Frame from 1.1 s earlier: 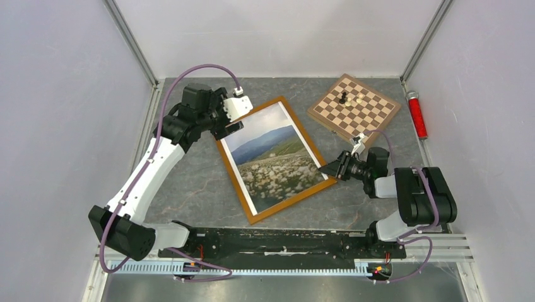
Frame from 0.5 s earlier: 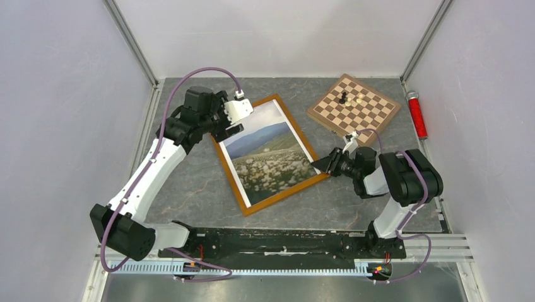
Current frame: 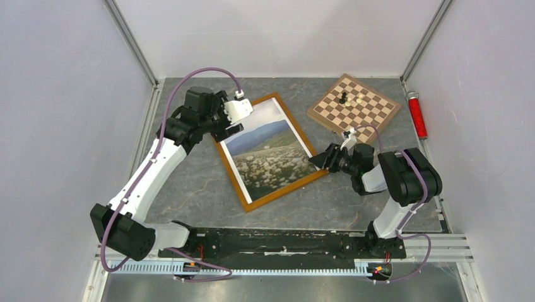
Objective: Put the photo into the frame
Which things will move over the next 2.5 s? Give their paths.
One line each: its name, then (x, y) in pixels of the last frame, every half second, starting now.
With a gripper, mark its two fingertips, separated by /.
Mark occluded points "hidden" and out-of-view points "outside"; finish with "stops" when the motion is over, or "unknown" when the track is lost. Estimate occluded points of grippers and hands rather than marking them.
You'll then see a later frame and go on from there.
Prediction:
robot's left gripper: (219, 108)/(230, 128) (216, 109)/(227, 129) (209, 120)/(225, 138) (196, 131)/(220, 142) (183, 138)/(208, 141) (184, 136)/(209, 140)
robot's right gripper: (309, 159)/(316, 160) (311, 165)/(323, 162) (314, 166)/(328, 158) (328, 149)/(349, 137) (342, 154)/(365, 145) (350, 151)/(376, 142)

